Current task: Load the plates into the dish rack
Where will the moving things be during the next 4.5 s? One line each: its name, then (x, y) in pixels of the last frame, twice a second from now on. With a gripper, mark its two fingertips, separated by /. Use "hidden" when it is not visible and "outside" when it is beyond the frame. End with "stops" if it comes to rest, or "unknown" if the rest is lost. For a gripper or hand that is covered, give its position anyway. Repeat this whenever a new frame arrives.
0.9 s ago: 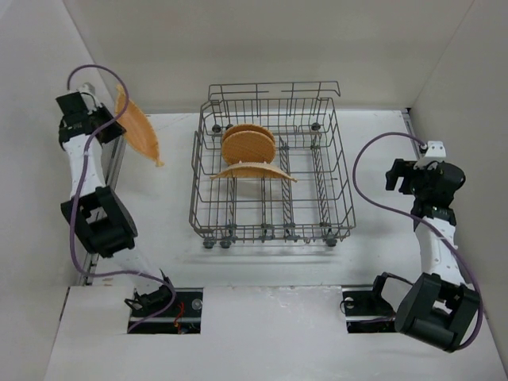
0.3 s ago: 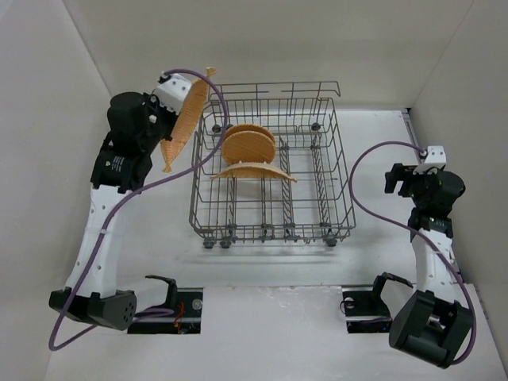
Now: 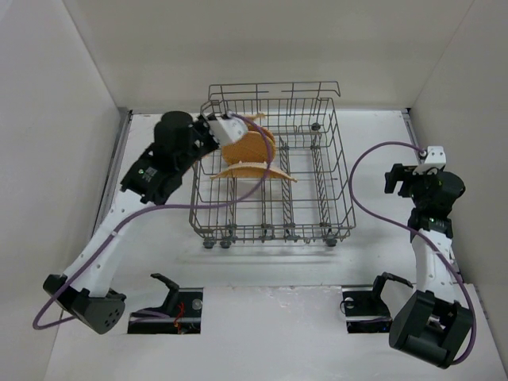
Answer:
fish-shaped woven plate: (220, 127) (250, 166) (255, 172) (257, 172) (257, 178) (259, 185) (260, 192) stops
robot's left gripper: (206, 124)/(208, 126) (249, 157)/(249, 160) (253, 165)/(253, 167) (256, 165)/(256, 167) (255, 173)/(255, 175) (257, 178)/(258, 180) (260, 180)/(261, 192) (251, 161)/(257, 191) (161, 98)/(194, 114) (135, 176)/(161, 168)

